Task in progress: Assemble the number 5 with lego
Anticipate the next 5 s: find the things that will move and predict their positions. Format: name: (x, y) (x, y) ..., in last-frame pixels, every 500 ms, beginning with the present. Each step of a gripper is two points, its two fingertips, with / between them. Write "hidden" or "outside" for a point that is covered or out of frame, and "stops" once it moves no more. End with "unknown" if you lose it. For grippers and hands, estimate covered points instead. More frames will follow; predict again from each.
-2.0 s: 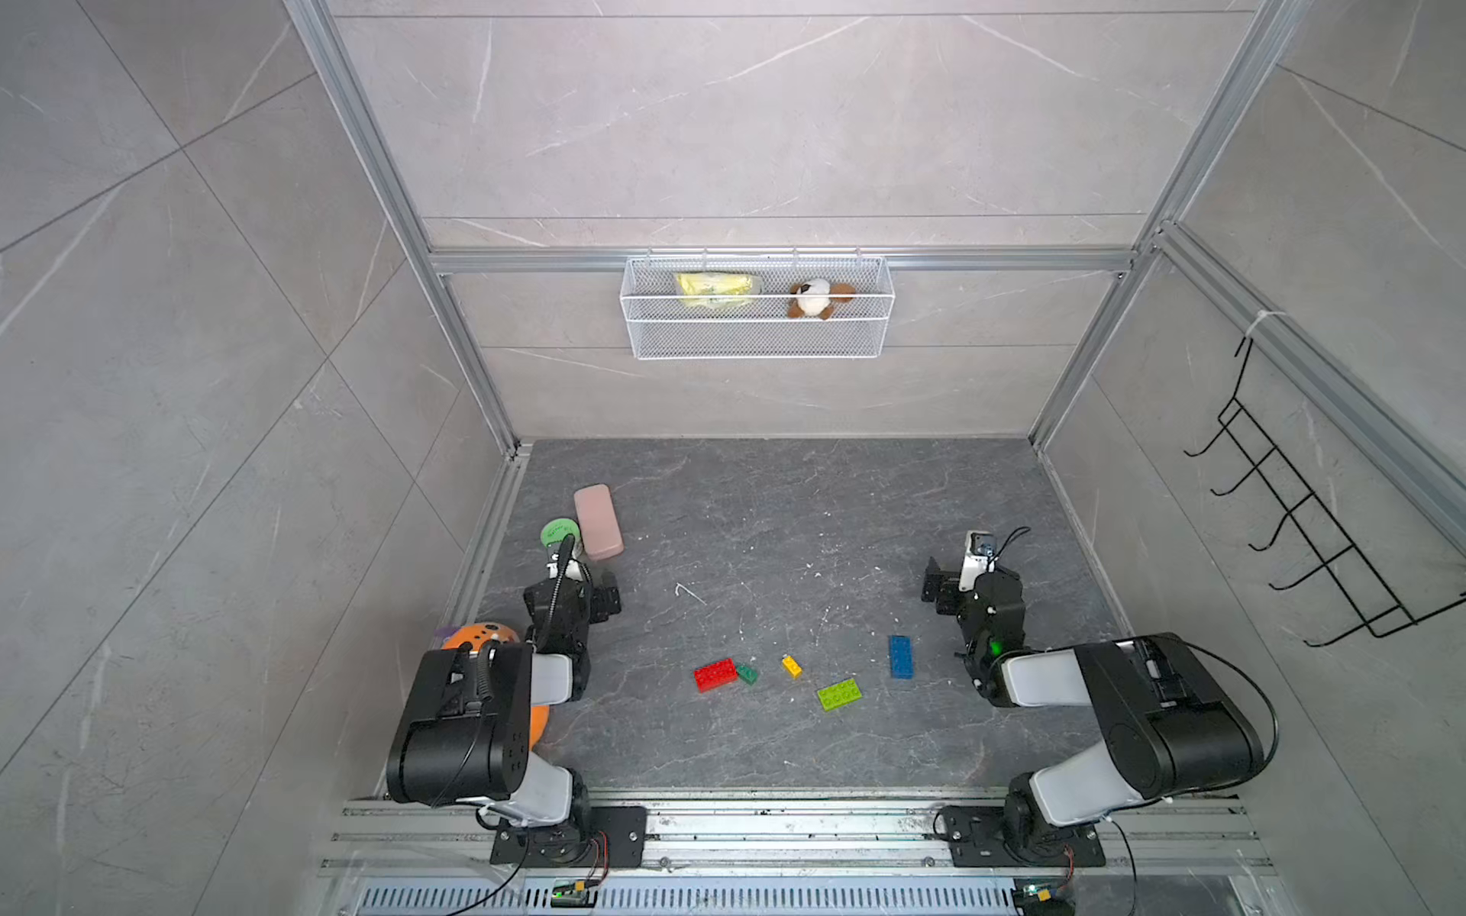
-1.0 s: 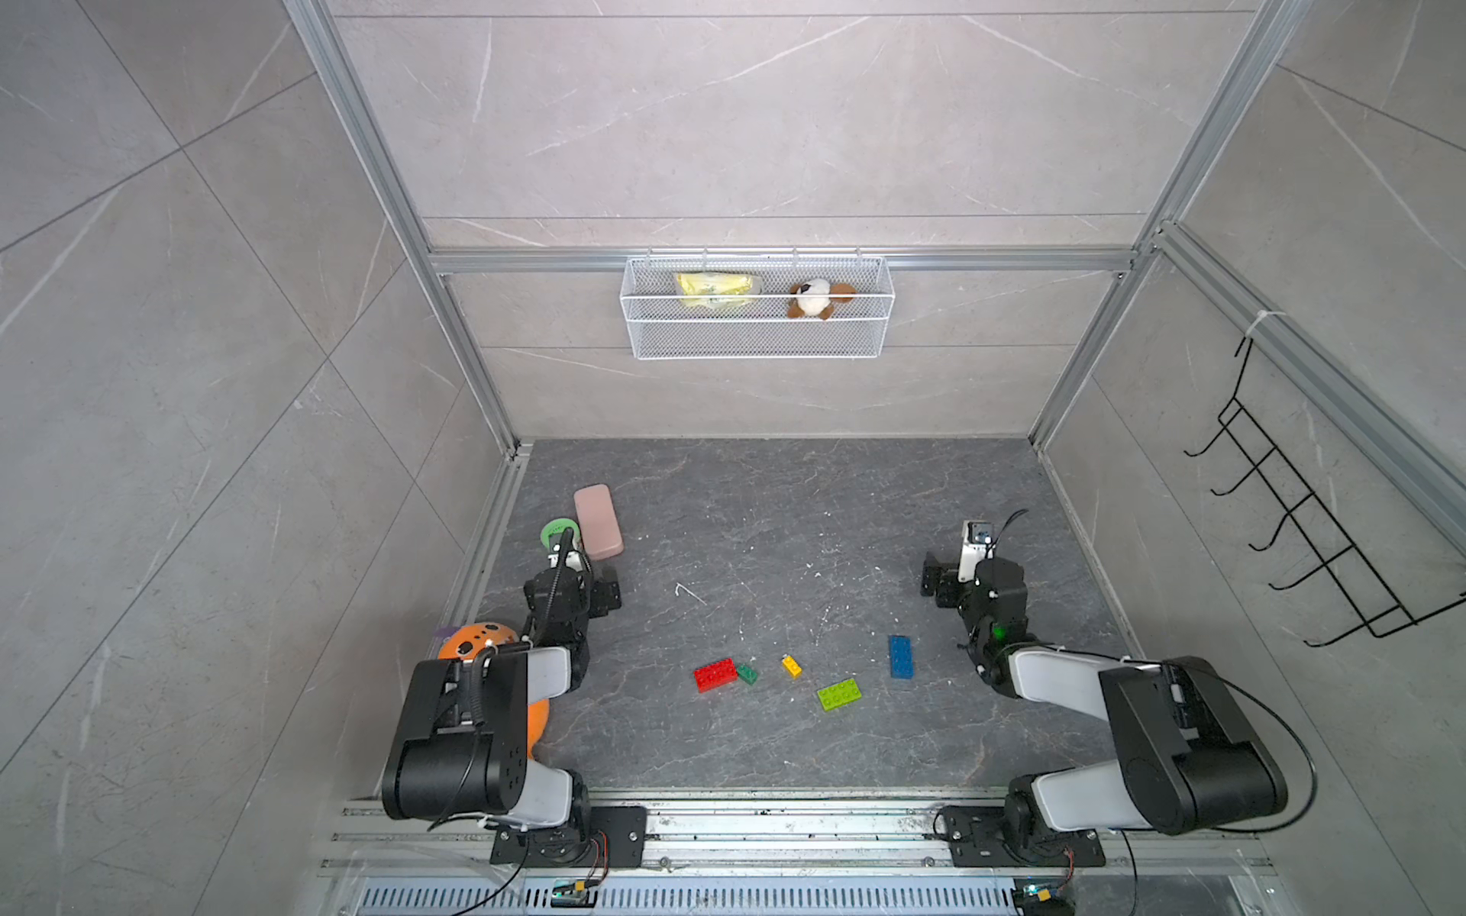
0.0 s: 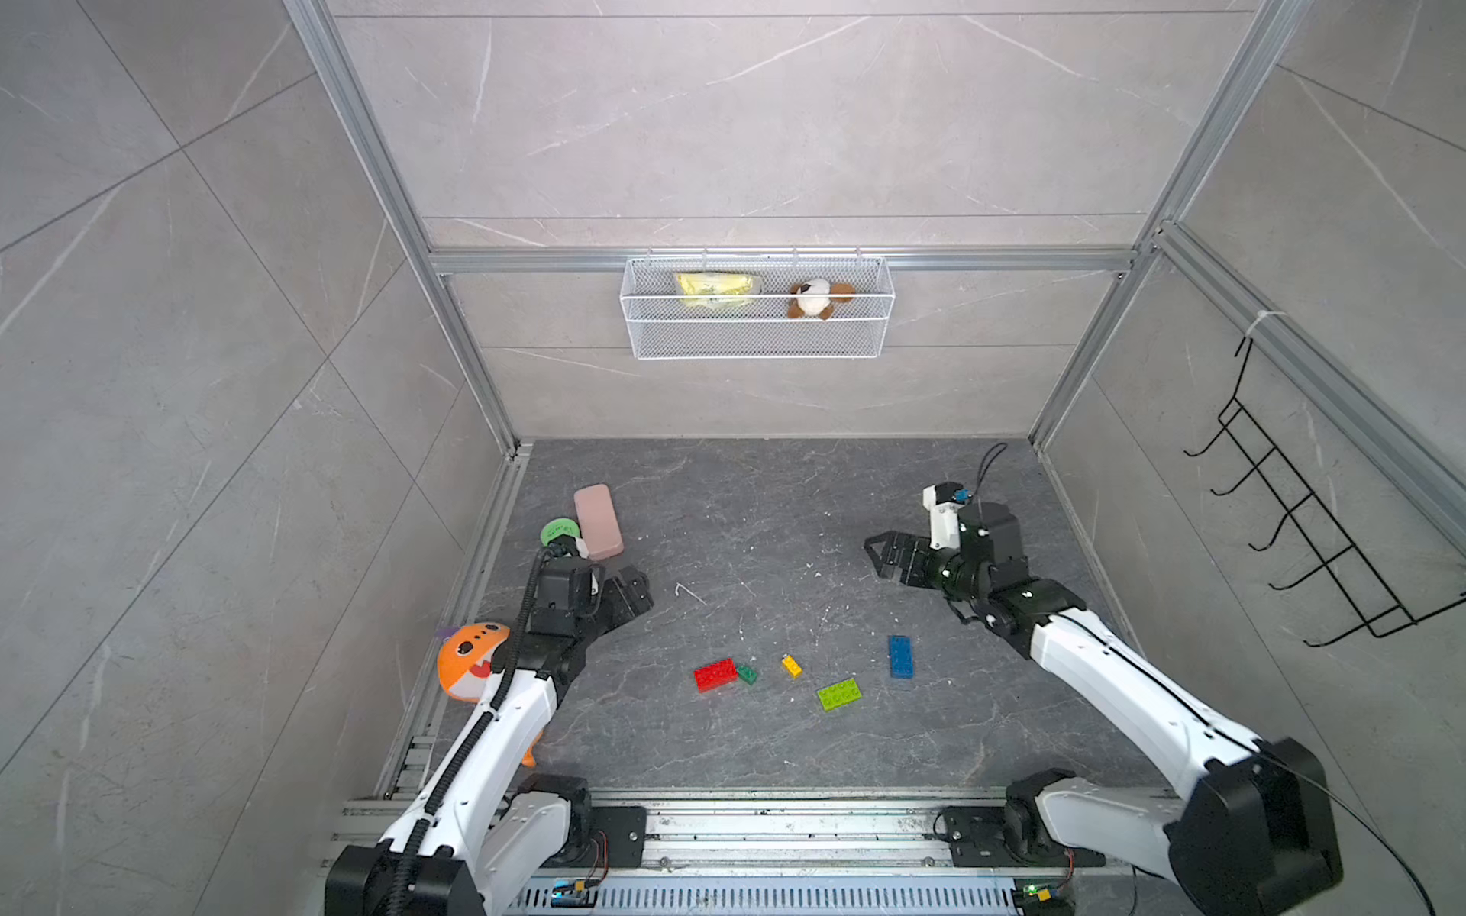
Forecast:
red lego brick: (717, 676) (717, 676) (717, 676) (717, 676) (717, 676) (716, 674) (715, 673) (723, 672) (742, 671) stops
robot's left gripper: (599, 602)/(646, 578) (655, 666)/(680, 653) (667, 705)/(687, 690) (669, 701)/(689, 684) (667, 702)/(688, 685) (668, 702)/(689, 685) (671, 699)/(689, 685) (682, 688)/(697, 676) (719, 670)/(734, 661) stops
robot's right gripper: (867, 543)/(912, 551) (844, 604)/(871, 605) (775, 692)/(801, 676) (747, 700)/(771, 679) (738, 695)/(759, 675) (733, 685)/(750, 668) (738, 682)/(748, 672) (756, 670)/(765, 663) (766, 667)/(775, 660) (773, 671)/(783, 667) (781, 690)/(790, 687)

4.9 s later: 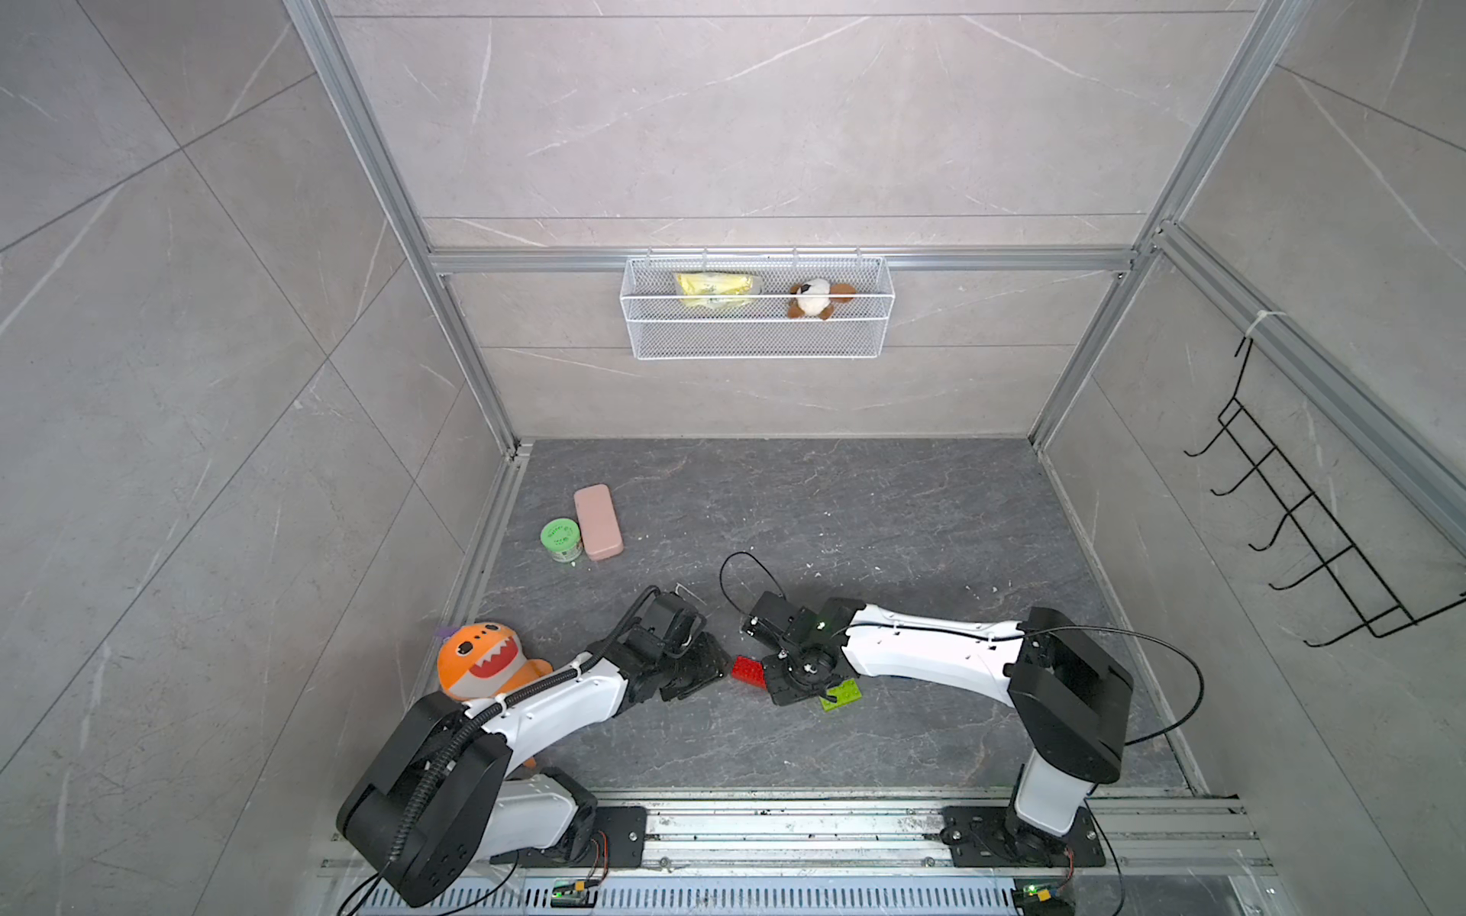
red lego brick: (751, 673) (744, 670) (736, 667) (728, 664) stops
robot's left gripper: (713, 673)/(733, 662) (704, 673)/(725, 662) (687, 684)/(713, 670) (681, 682)/(707, 667) (675, 686)/(700, 670) (673, 688)/(698, 673) stops
robot's right gripper: (782, 689)/(791, 686) (763, 680)/(772, 677) (752, 658)/(761, 656) (750, 663)/(759, 661) (740, 658)/(749, 657) (745, 663)/(755, 662) (741, 664)/(750, 663) stops

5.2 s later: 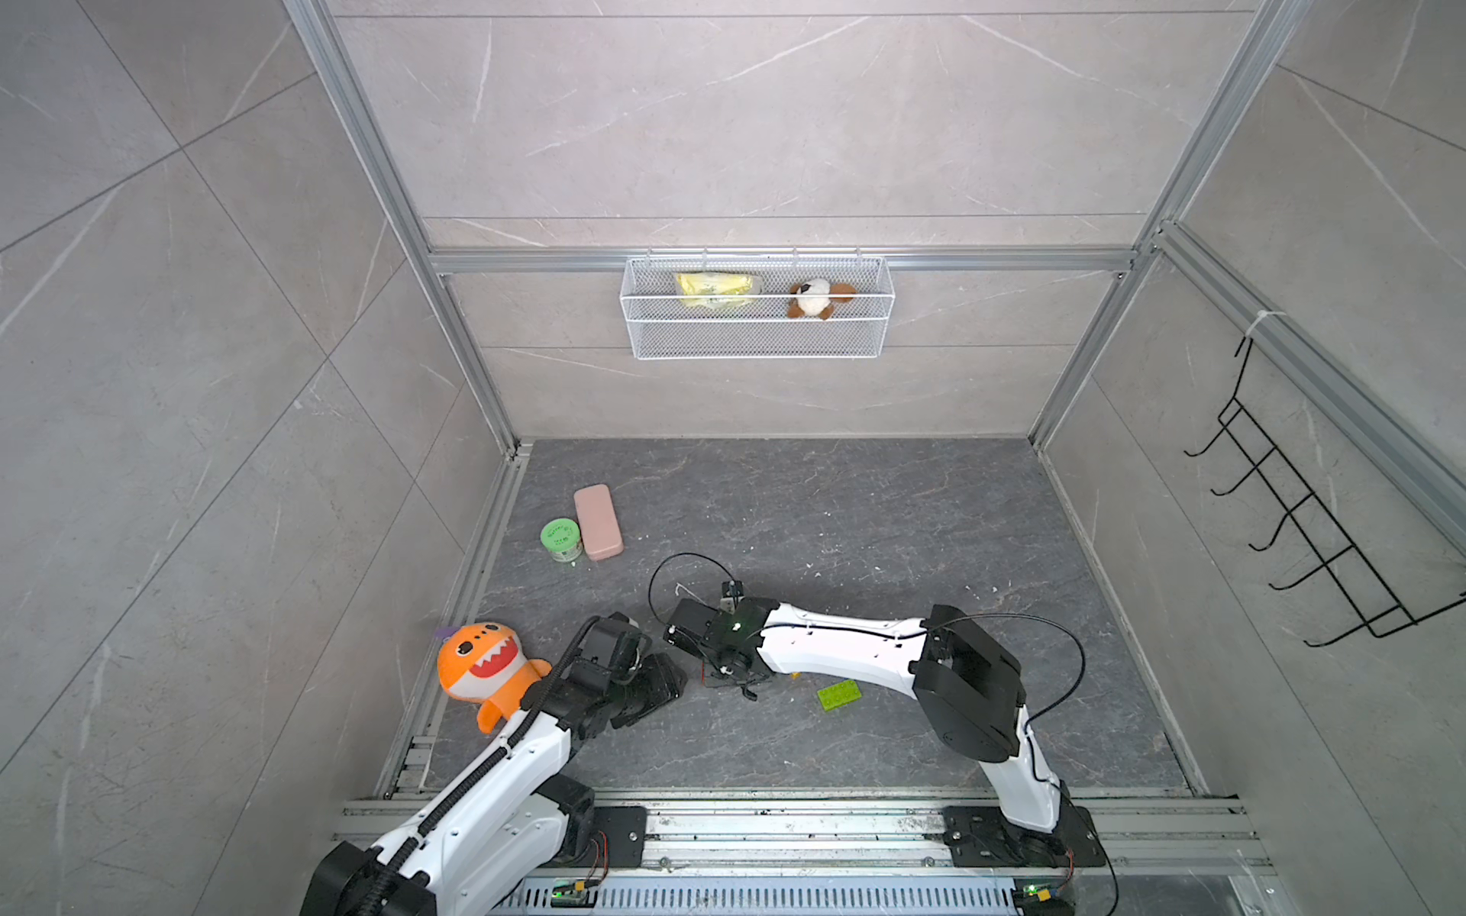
robot's left gripper: (662, 692)/(687, 677) (661, 693)/(686, 678) (662, 694)/(687, 678) (669, 688)/(695, 673) (674, 687)/(700, 673) (676, 686)/(701, 672) (675, 684)/(701, 670) (673, 690)/(698, 676) (671, 690)/(696, 676) (688, 688)/(709, 677) (711, 667)/(725, 660)
robot's right gripper: (732, 667)/(742, 666) (742, 644)/(751, 643) (737, 643)/(763, 642) (760, 640)/(800, 639) (815, 671)/(865, 684) (812, 685)/(856, 708) (813, 682)/(851, 706) (821, 691)/(854, 712) (830, 697)/(849, 707) (814, 671)/(834, 678) (813, 656)/(834, 660)

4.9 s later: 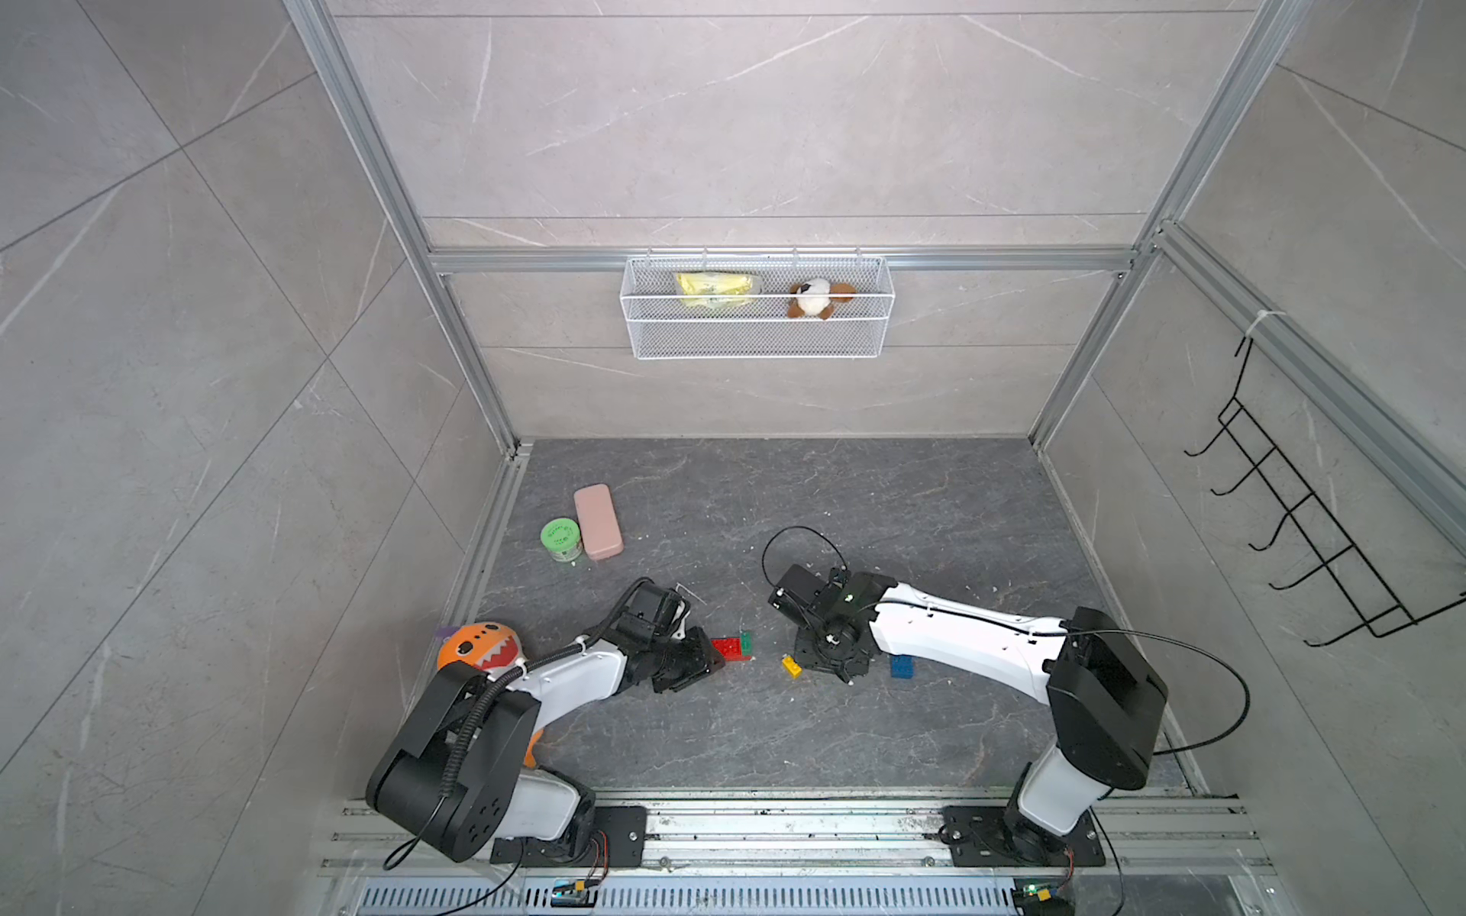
robot's left gripper: (710, 670)/(724, 662) (717, 641)/(731, 635) (712, 634)/(730, 627) (699, 654)/(717, 646) stops
robot's right gripper: (813, 656)/(833, 660) (806, 651)/(827, 652) (820, 649)/(841, 648) (814, 649)/(843, 646) (819, 651)/(848, 648) (822, 654)/(851, 650) (790, 671)/(815, 662) (778, 675)/(801, 666) (784, 673)/(794, 668) (806, 672)/(814, 669) (848, 660)/(857, 659)

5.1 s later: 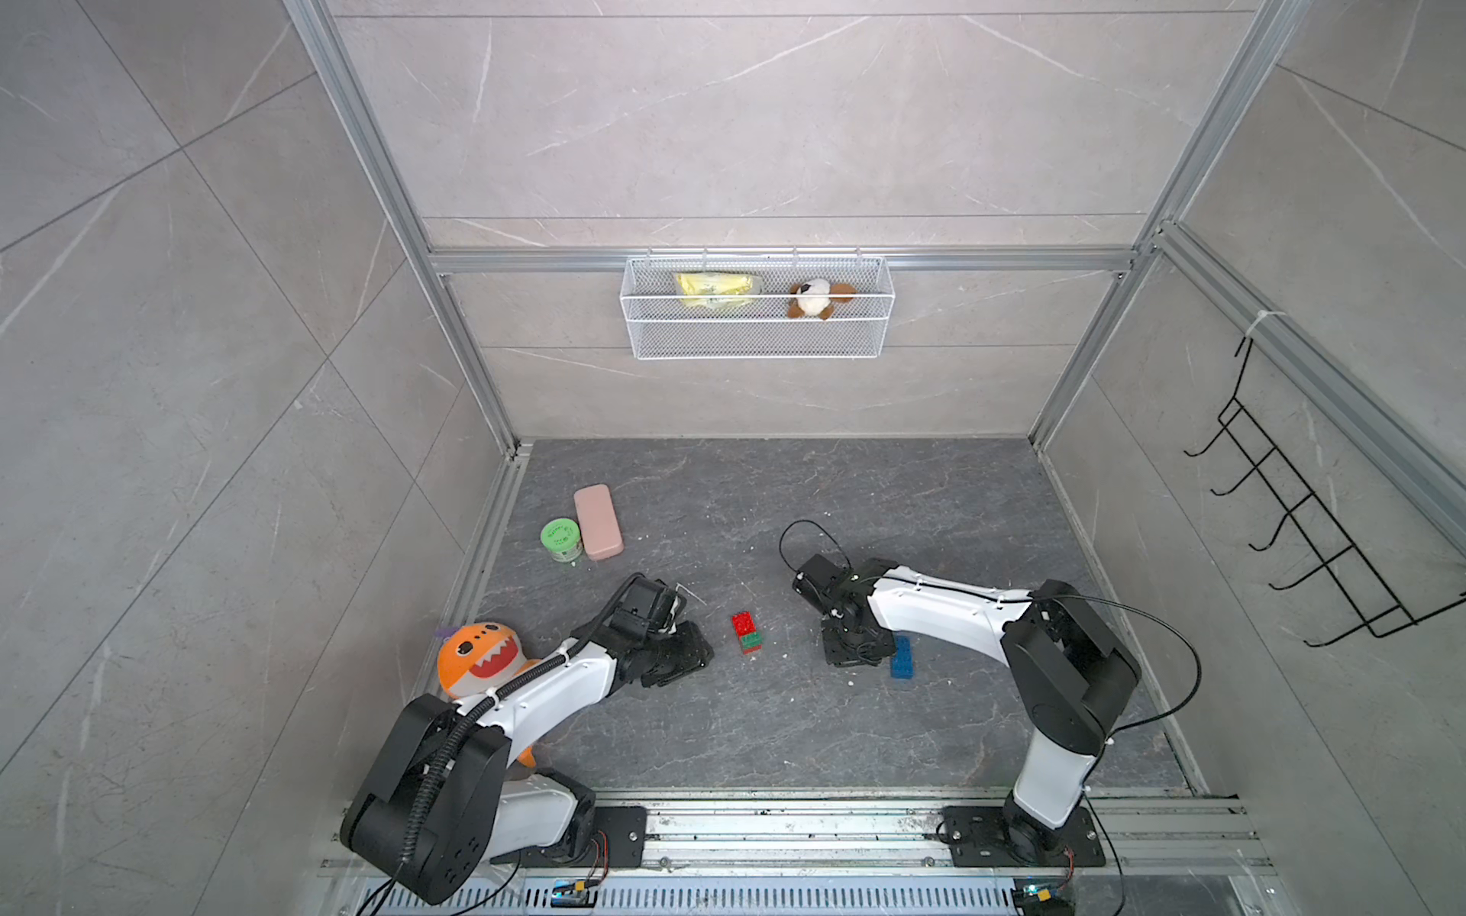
robot's right gripper: (852, 657)/(862, 655) (860, 634)/(869, 633) (849, 612)/(857, 610) (853, 617)/(861, 614) (856, 628)/(865, 625) stops

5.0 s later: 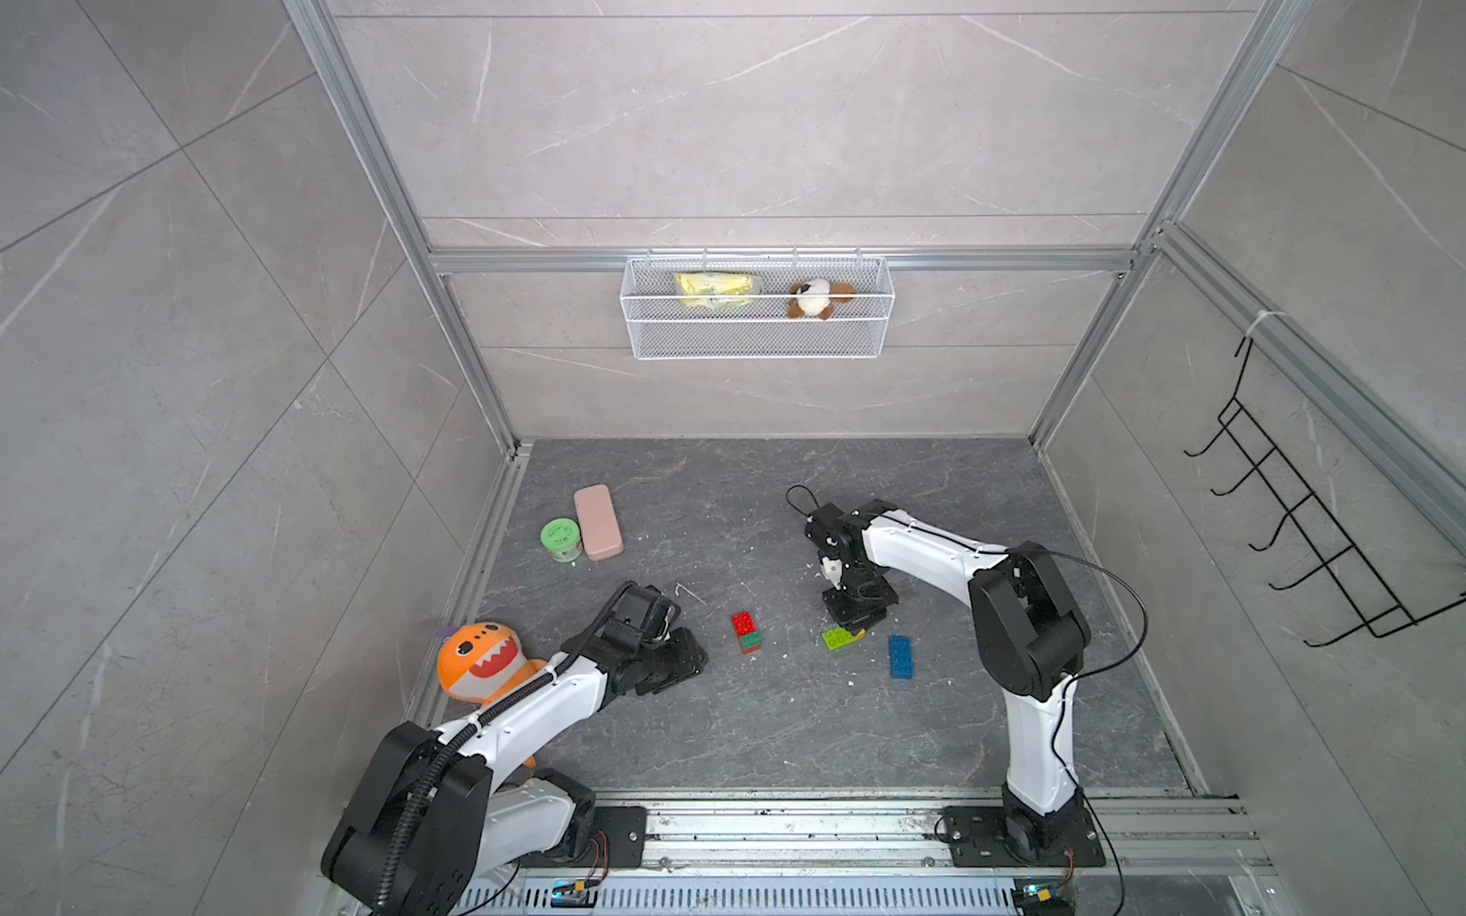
lime green lego brick: (843, 637) (843, 637) (837, 637) (832, 637) (826, 640) (818, 650) (806, 660) stops
small yellow lego brick: (859, 627) (859, 627) (853, 630) (848, 633) (842, 638) (834, 646) (822, 655) stops
robot's left gripper: (688, 667)/(709, 657) (687, 668)/(708, 658) (687, 668)/(708, 658) (687, 669)/(707, 660) (687, 669)/(707, 660) (686, 667)/(707, 657) (688, 668)/(708, 659) (732, 681)/(755, 680) (758, 697)/(782, 702) stops
robot's right gripper: (855, 634)/(862, 630) (855, 635)/(863, 632) (854, 635)/(862, 633) (840, 640)/(860, 639) (828, 643)/(849, 644) (817, 654)/(839, 655) (820, 649)/(846, 651) (883, 648)/(919, 648) (894, 658)/(928, 658) (891, 668)/(916, 668) (888, 668)/(907, 669)

